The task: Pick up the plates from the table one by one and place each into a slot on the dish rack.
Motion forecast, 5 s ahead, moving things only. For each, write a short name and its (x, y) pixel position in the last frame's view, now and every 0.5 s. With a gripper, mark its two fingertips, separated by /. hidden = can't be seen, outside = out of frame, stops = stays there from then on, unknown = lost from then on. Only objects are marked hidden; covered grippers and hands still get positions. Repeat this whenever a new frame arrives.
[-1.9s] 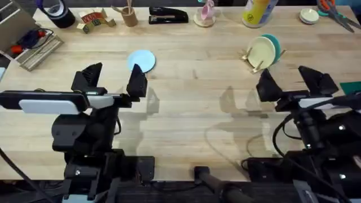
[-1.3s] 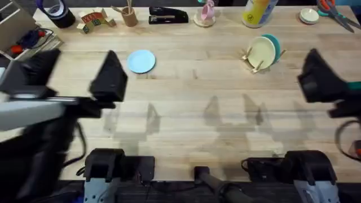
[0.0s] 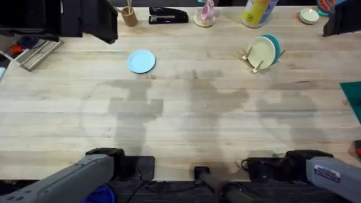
robot's left gripper: (58, 35)/(107, 35) (59, 34)/(105, 34) (93, 34)/(94, 34) (106, 22)/(106, 22) (111, 13)/(111, 13) (122, 24)/(122, 24) (118, 32)/(118, 32) (124, 43)/(125, 43) (130, 54)/(130, 54) (135, 59)/(135, 59) (135, 59)/(135, 59)

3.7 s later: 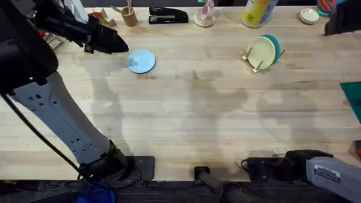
robot's left gripper: (127, 47)/(127, 47) (133, 59)/(133, 59) stops
robot's right gripper: (332, 30)/outside (332, 30)/outside (332, 30)/outside (332, 29)/outside (302, 14)/(339, 23) outside/(267, 6) (180, 12)/(206, 21) (159, 34)/(182, 41) (147, 42)/(169, 49) (134, 53)/(155, 60) (133, 49)/(154, 60)

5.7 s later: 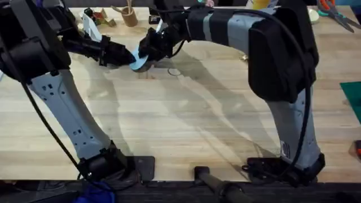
light blue plate: (139, 57) (141, 59) (152, 57) (169, 46) (183, 28) (196, 17) (230, 4) (290, 13) (333, 46) (327, 46) (311, 29)
robot's left gripper: (134, 58)/(134, 58) (134, 60)/(134, 60) (124, 52)/(124, 52) (110, 37)/(110, 37) (103, 31)/(103, 31) (90, 32)/(92, 31) (70, 32)/(109, 31) stops
robot's right gripper: (143, 57)/(143, 57) (143, 59)/(143, 59) (157, 64)/(157, 64) (173, 48)/(174, 48) (190, 27)/(190, 27) (199, 12)/(199, 12) outside (291, 6)/(292, 6) outside (335, 49)/(335, 49) (314, 30)/(314, 30)

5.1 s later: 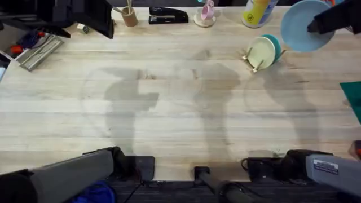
light blue plate: (308, 25) (312, 3) (330, 12) (335, 15) (326, 17) (319, 16) (313, 17) (306, 21) (296, 25) (287, 29) (283, 32)
robot's right gripper: (313, 27)/(313, 26) (318, 1)/(318, 1) (339, 12)/(339, 12) (346, 13)/(346, 13) (333, 15)/(333, 15) (326, 15)/(327, 15) (315, 19)/(315, 19) (312, 20)/(312, 20) (299, 24)/(299, 24) (291, 29)/(291, 29) (285, 35)/(285, 35)

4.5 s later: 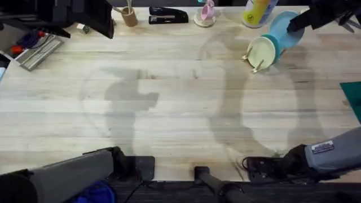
light blue plate: (287, 29) (283, 32) (280, 35) (280, 36) (280, 38) (276, 42) (276, 44) stops
robot's right gripper: (291, 29)/(291, 29) (285, 35)/(285, 35) (284, 35)/(284, 35) (284, 36)/(284, 36) (284, 38)/(284, 38) (280, 43)/(280, 43) (278, 43)/(281, 42) (289, 26)/(294, 24) (287, 26)/(311, 18) (305, 22)/(335, 12) (324, 30)/outside

